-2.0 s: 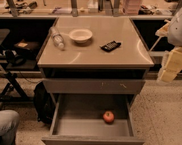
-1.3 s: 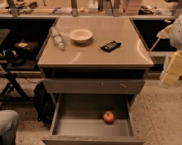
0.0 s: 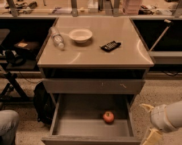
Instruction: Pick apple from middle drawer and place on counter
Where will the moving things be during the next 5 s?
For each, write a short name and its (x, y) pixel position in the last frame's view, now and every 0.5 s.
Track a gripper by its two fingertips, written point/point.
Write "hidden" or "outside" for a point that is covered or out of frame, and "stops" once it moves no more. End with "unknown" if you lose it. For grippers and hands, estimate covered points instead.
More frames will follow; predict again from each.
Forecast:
robot gripper with yellow fingers: (140, 105)/(141, 144) (129, 102)/(129, 140) (128, 99)/(126, 135) (128, 94)/(125, 130) (129, 89)/(124, 125) (128, 92)/(123, 127) (127, 101)/(119, 132) (124, 106)/(114, 134) (120, 105)/(110, 132) (116, 103)/(105, 129) (112, 100)/(101, 125)

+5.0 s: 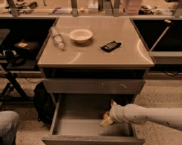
red apple: (109, 117) (109, 117) (109, 117) (109, 117) (109, 117) (109, 117) (109, 117) (109, 117) (108, 117) (111, 117) (118, 114)
robot gripper with yellow fingers: (112, 100)/(101, 125) (114, 99)/(103, 124) (116, 99)/(106, 123) (116, 103)/(106, 127) (115, 105)/(106, 129) (114, 105)/(105, 129) (113, 106)/(104, 130) (111, 108)/(104, 127) (110, 110)/(104, 123) (113, 110)/(107, 123) (120, 107)/(113, 121)

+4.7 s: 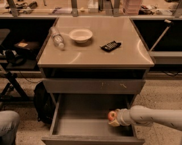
red apple: (113, 116) (121, 112) (127, 102) (130, 87) (130, 70) (123, 63) (116, 56) (116, 51) (119, 39) (125, 29) (137, 23)
robot gripper with yellow fingers: (115, 110)/(109, 123) (123, 105)/(116, 120) (129, 94)/(121, 110) (133, 79)/(124, 95) (134, 61)/(122, 79) (126, 56)/(116, 72) (119, 50)/(110, 65) (119, 46)/(110, 60) (121, 34)/(114, 48) (127, 24)/(121, 39) (138, 18)/(132, 33)

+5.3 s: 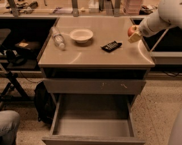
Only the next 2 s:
red apple: (134, 31) (124, 43) (122, 44) stops
robot gripper with yellow fingers: (136, 26)/(128, 40) (126, 38)/(118, 51) (125, 40)/(117, 52) stops

